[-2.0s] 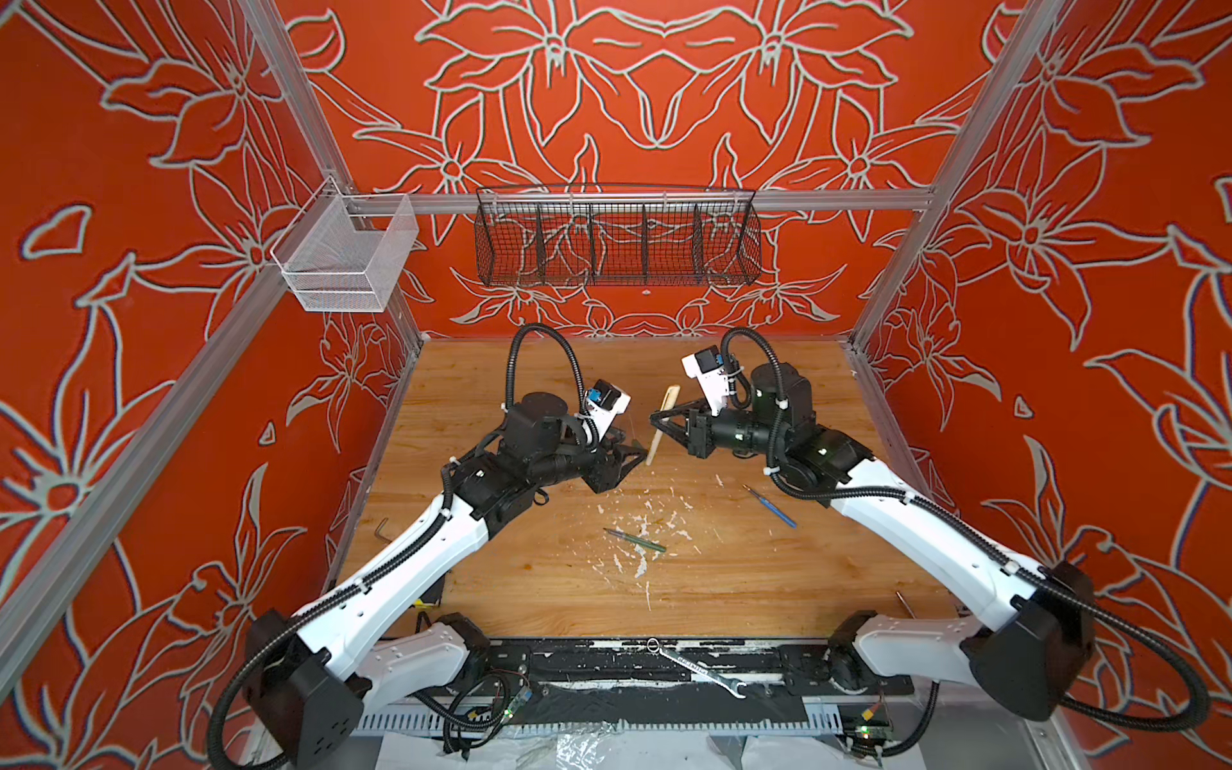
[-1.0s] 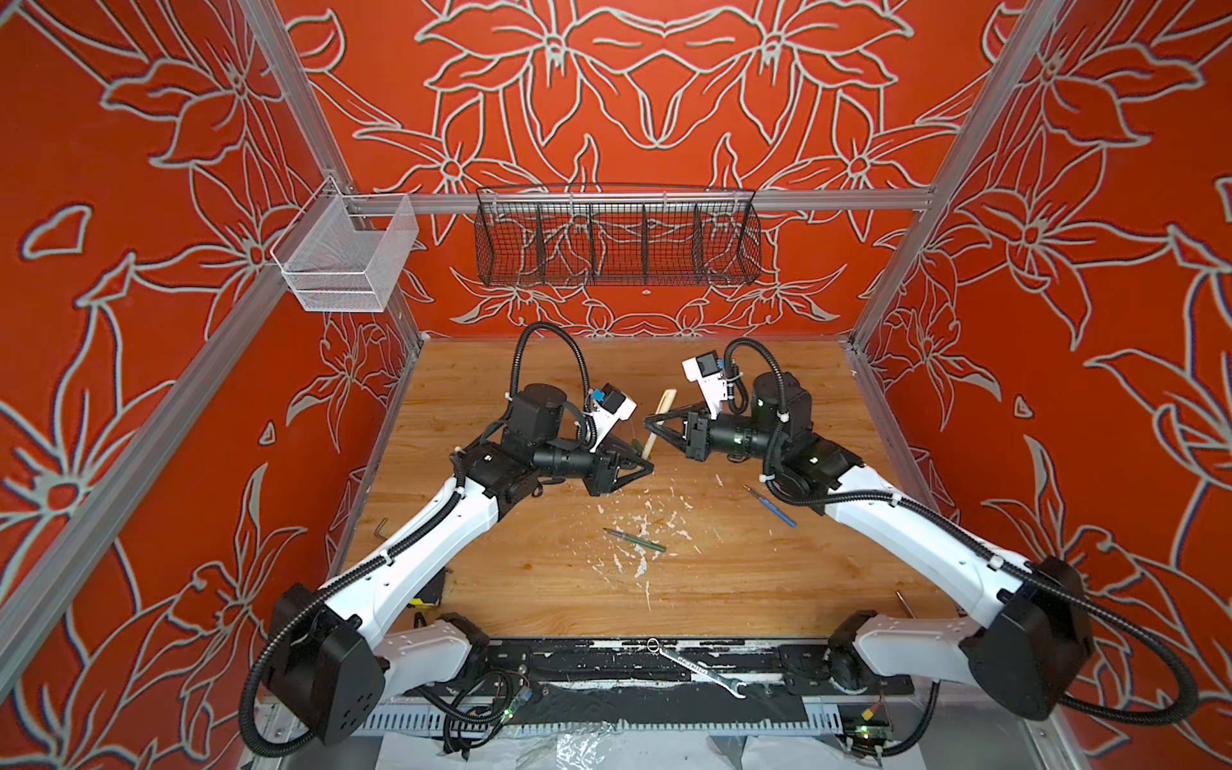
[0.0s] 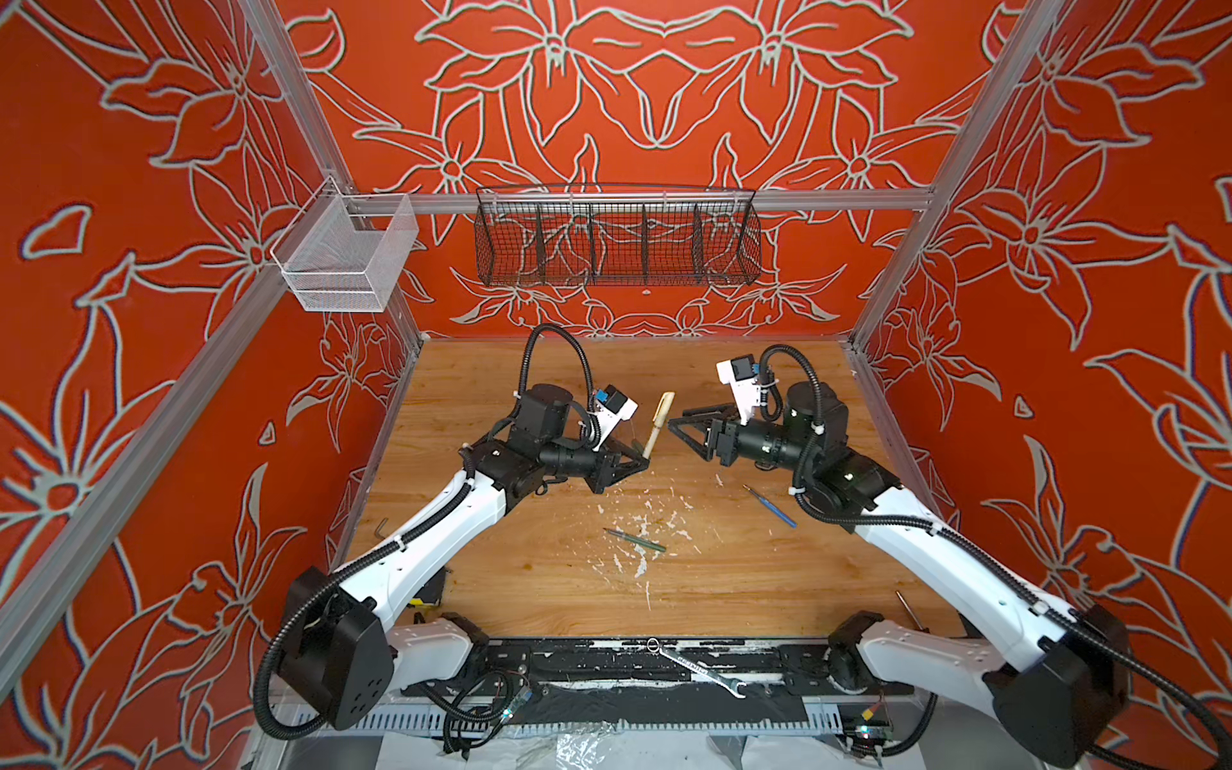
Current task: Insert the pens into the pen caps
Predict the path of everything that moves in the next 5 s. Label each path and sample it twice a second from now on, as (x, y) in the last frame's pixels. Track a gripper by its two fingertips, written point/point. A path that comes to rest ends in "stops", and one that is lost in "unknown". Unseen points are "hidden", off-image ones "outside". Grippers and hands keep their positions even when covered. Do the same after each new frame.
beige pen: (654, 433) (654, 437) (654, 438) (654, 435) (662, 418) (674, 408) (648, 525) (641, 562) (641, 562) (641, 562) hidden
beige pen cap: (666, 404) (664, 410) (664, 411) (664, 410) (670, 395) (685, 381) (672, 429) (683, 434) (699, 456) (708, 472) (710, 472)
left gripper: (647, 458)/(647, 466) (647, 466)/(647, 474) (648, 466)/(648, 474) (649, 460)/(649, 468) (654, 445)/(654, 452) (668, 427)/(668, 435) (654, 371)/(654, 379) (633, 423)/(632, 432) (631, 552)/(624, 572) (635, 574)/(626, 591) (643, 579)/(628, 593)
right gripper: (681, 412)/(668, 425) (670, 400)/(666, 408) (666, 398)/(662, 405) (664, 395)/(660, 402) (672, 381)/(668, 389) (687, 368)/(683, 375) (673, 413)/(671, 420) (681, 417)/(679, 424) (697, 441)/(695, 449) (706, 456)/(706, 464) (708, 456)/(708, 464)

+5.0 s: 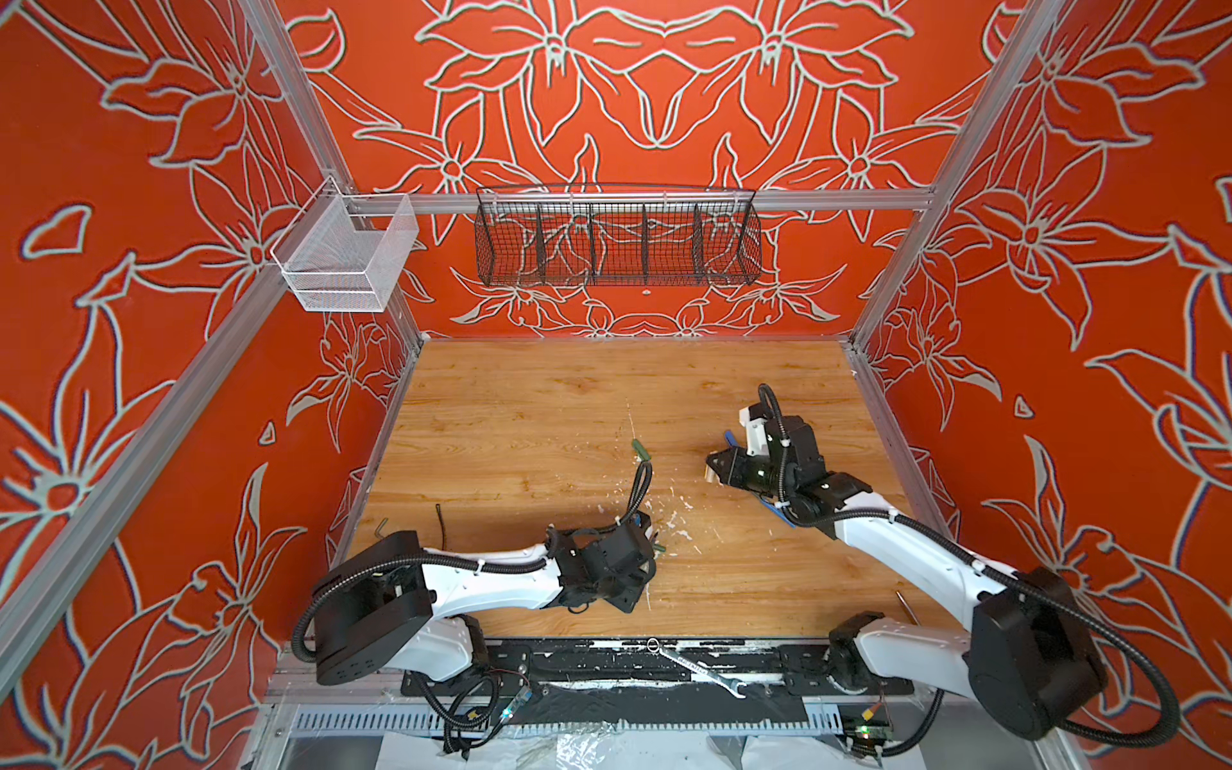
beige pen cap: (710, 472) (710, 472) (710, 472) (710, 464) (713, 428) (710, 408) (702, 405) (694, 407) (690, 405) stops
left gripper: (643, 579)/(628, 593) (645, 585)/(628, 593) (645, 585)/(628, 593) (647, 572)/(639, 579) (648, 514)/(647, 522) (655, 485)/(657, 493) (653, 478)/(655, 485) (647, 475)/(650, 483) stops
right gripper: (708, 456)/(708, 464) (708, 456)/(708, 464) (708, 456)/(708, 464) (708, 449)/(708, 456) (714, 414)/(711, 420) (714, 394)/(708, 402) (705, 390)/(699, 398) (696, 394)/(690, 402) stops

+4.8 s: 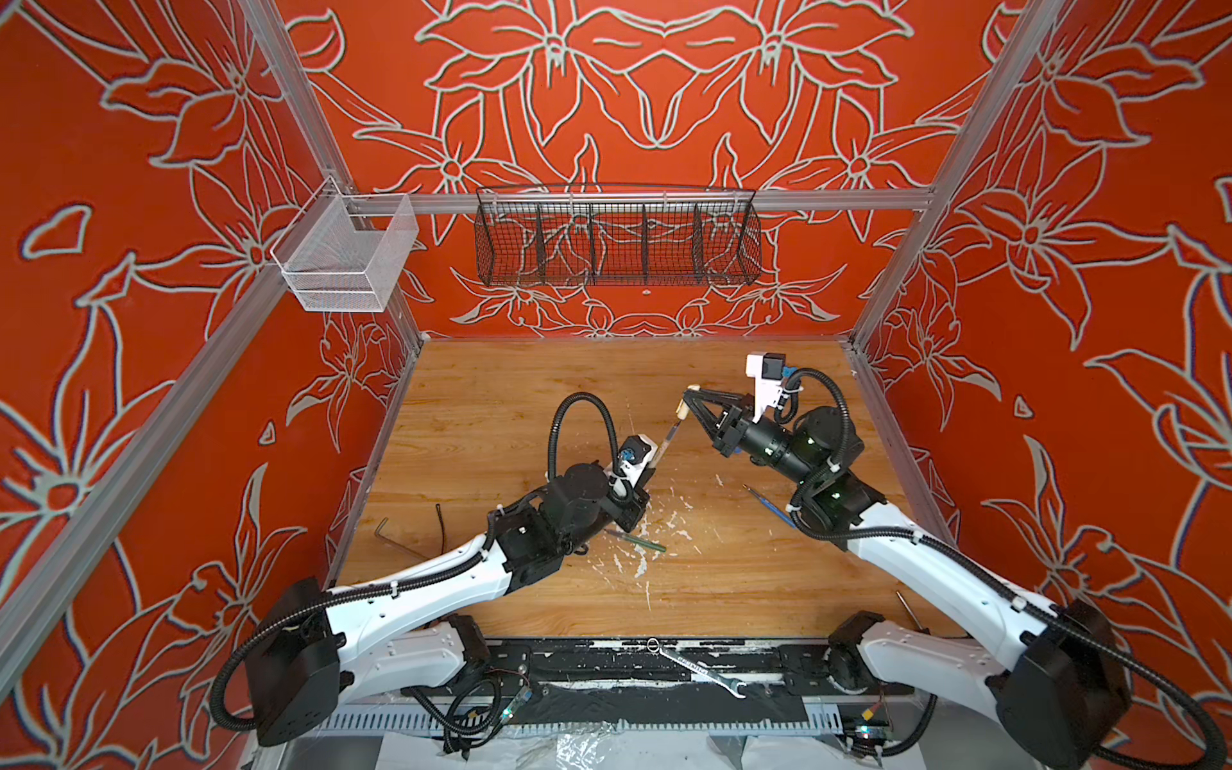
beige pen: (662, 449) (662, 447) (665, 442) (667, 436) (670, 428) (674, 415) (674, 438) (670, 465) (666, 460) stops
beige pen cap: (685, 402) (684, 404) (683, 407) (683, 407) (683, 402) (685, 391) (681, 412) (676, 437) stops
left gripper: (645, 472)/(649, 479) (645, 470)/(649, 478) (648, 464)/(652, 472) (653, 455)/(657, 463) (660, 445)/(662, 453) (664, 432)/(666, 440) (660, 407)/(661, 416) (658, 430)/(658, 439) (664, 489)/(664, 497) stops
right gripper: (689, 389)/(683, 397) (688, 390)/(682, 398) (687, 394)/(681, 400) (687, 393)/(681, 400) (688, 389)/(682, 396) (690, 378)/(685, 385) (685, 398)/(680, 405) (678, 421)/(674, 429) stops

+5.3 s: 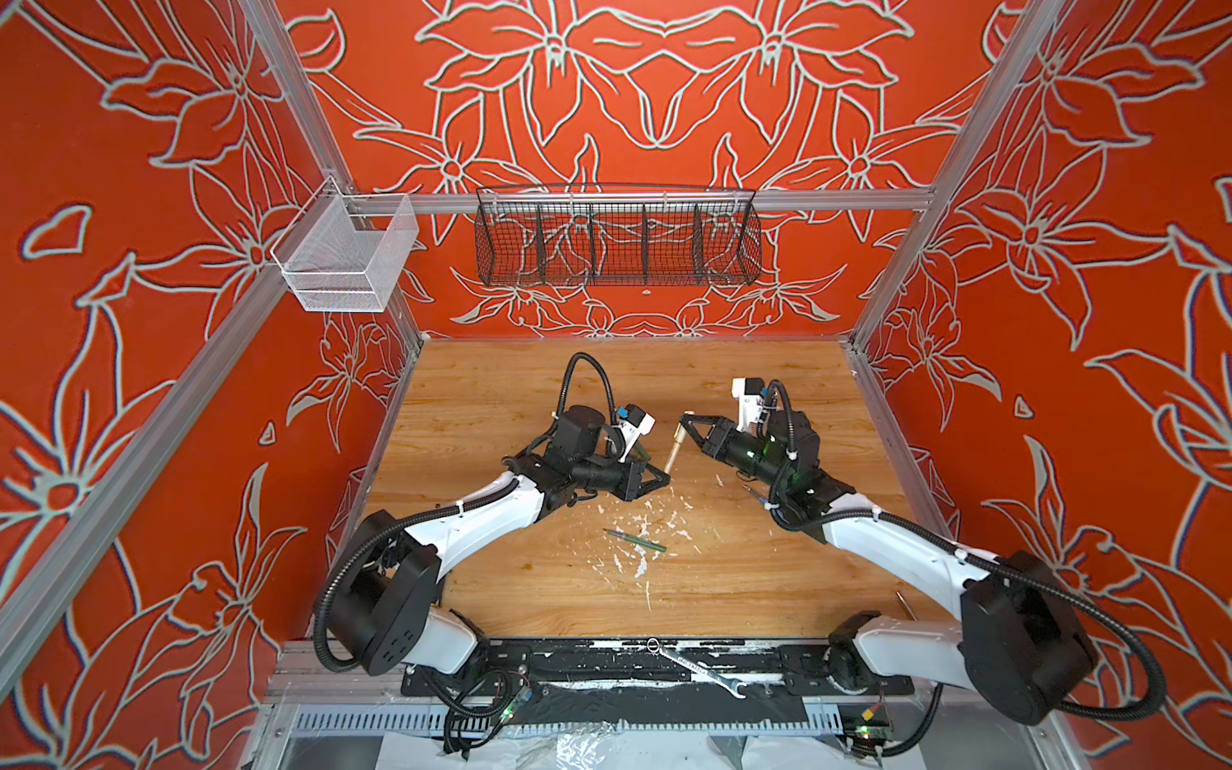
beige pen: (674, 452) (691, 441) (694, 436) (686, 449) (688, 460) (726, 451) (776, 449) (786, 443) (788, 439) (790, 445) (794, 448)
beige pen cap: (683, 427) (701, 416) (704, 410) (694, 420) (691, 430) (724, 422) (773, 423) (780, 419) stops
left gripper: (668, 475)/(668, 483) (687, 460)/(687, 468) (692, 450)/(692, 458) (683, 438)/(682, 446) (653, 432)/(650, 442) (616, 446)/(612, 460) (582, 456)/(578, 473) stops
right gripper: (685, 414)/(681, 422) (706, 400)/(701, 408) (709, 397)/(704, 404) (698, 407)/(693, 414) (690, 416)/(687, 424) (722, 411)/(720, 419) (771, 419)/(769, 427) (777, 415)/(780, 422) stops

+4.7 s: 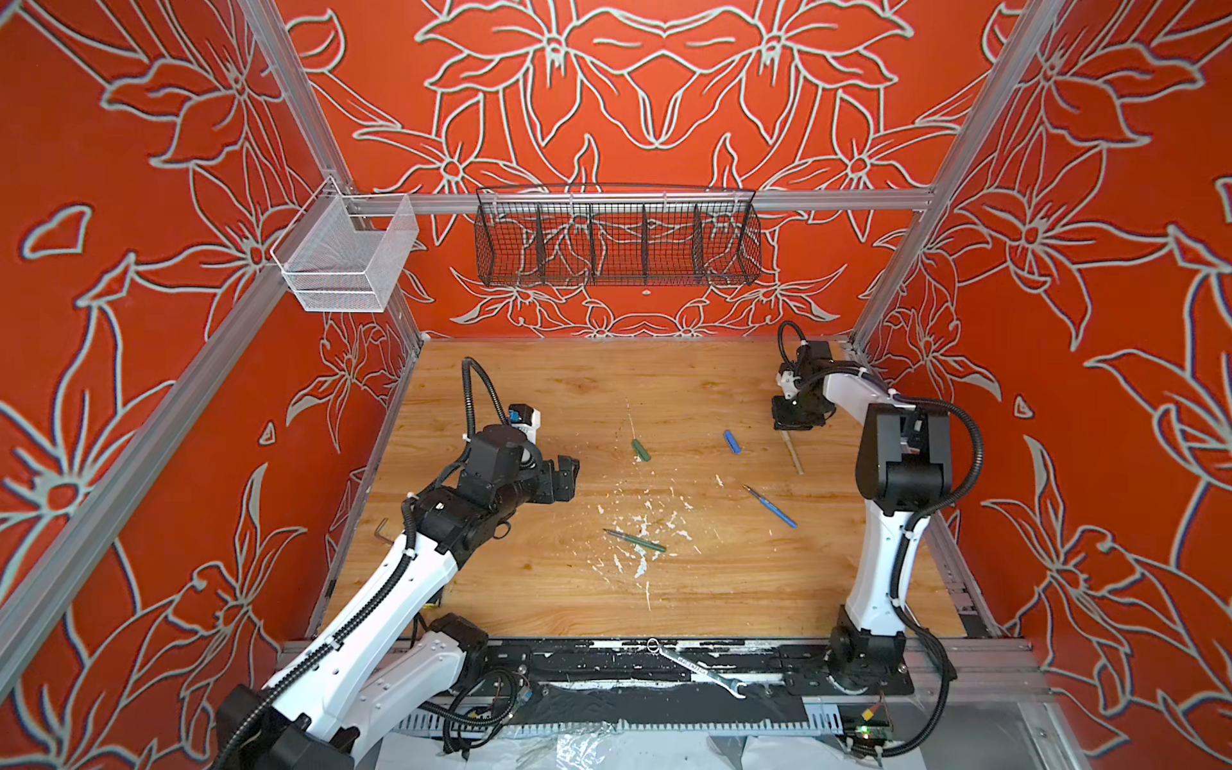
left gripper: (579, 458)/(576, 475) (581, 459)/(577, 475) (583, 460)/(579, 475) (575, 457)/(571, 474) (561, 451)/(558, 471) (558, 448)/(558, 469) (559, 455)/(558, 476) (560, 466)/(558, 486) (561, 489)/(558, 508) (577, 518)/(574, 537) (602, 544)/(595, 563)
right gripper: (778, 422)/(783, 427) (774, 420)/(783, 426) (770, 418)/(782, 424) (752, 420)/(764, 429) (717, 444)/(728, 458) (651, 545)/(666, 557) (638, 557)/(650, 567) (635, 564)/(644, 575) (614, 581)/(621, 590) (620, 540)/(633, 549) (645, 481)/(659, 493)

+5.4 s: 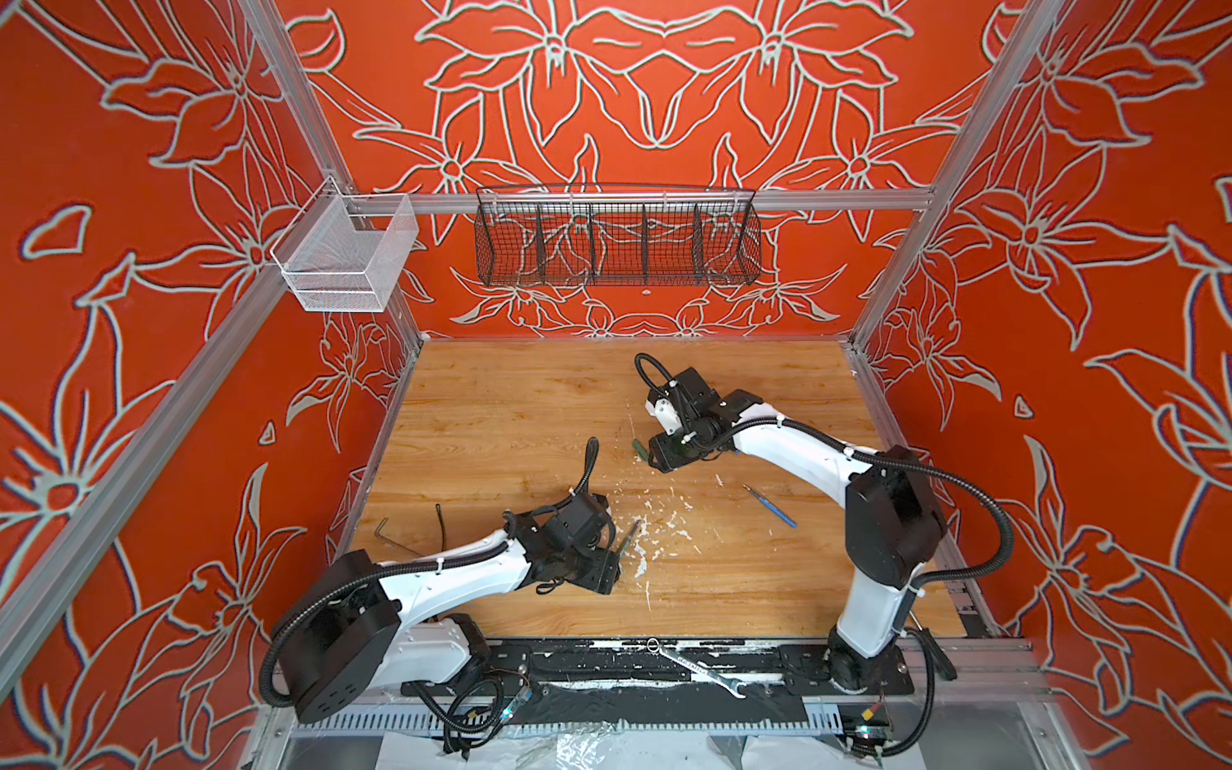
green pen: (624, 549) hidden hidden hidden hidden (615, 506) (597, 493) (589, 491) (594, 490) stops
left gripper: (618, 560)/(606, 579) (623, 564)/(608, 576) (624, 568)/(606, 576) (621, 569)/(611, 576) (617, 551)/(611, 558) (605, 527)/(602, 536) (589, 517)/(585, 526) (583, 517)/(579, 526) (588, 516)/(584, 526) stops
right gripper: (651, 458)/(660, 470) (661, 464)/(672, 475) (666, 463)/(678, 474) (665, 459)/(676, 470) (648, 448)/(659, 457) (634, 444)/(646, 449) (631, 449)/(643, 453) (634, 448)/(646, 452) (640, 445)/(652, 449) stops

